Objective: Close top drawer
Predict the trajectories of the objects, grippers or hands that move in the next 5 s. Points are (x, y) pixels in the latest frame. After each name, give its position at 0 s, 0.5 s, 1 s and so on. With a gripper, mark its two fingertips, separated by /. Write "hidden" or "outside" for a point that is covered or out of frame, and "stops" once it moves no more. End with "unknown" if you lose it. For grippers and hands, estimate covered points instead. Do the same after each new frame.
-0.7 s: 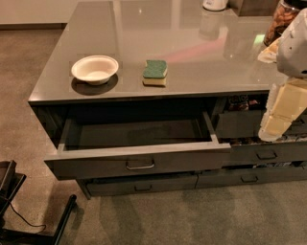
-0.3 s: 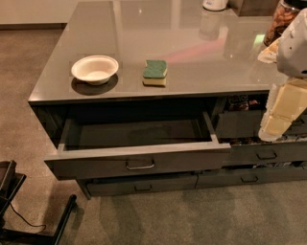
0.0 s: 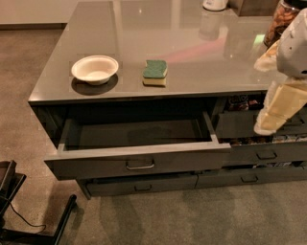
robot gripper with yellow fingers: (256, 67)/(259, 131) (239, 104)/(240, 128) (224, 131)/(224, 139) (211, 152)/(210, 158) (199, 172)/(199, 176) (197, 173)/(196, 177) (190, 172)/(189, 176) (185, 169)/(185, 173) (183, 166)/(183, 170) (181, 162)/(181, 166) (179, 155)/(179, 159)

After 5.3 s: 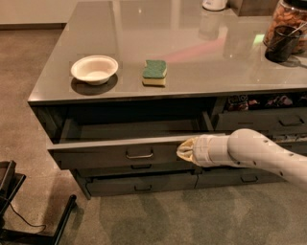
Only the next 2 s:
dark gray drawer: (136, 139) (136, 133) (135, 128) stops
robot gripper with yellow fingers: (178, 150)/(177, 154) (172, 142)/(172, 146) (166, 134)/(165, 137) (167, 136)/(166, 139) (171, 143)/(171, 146)

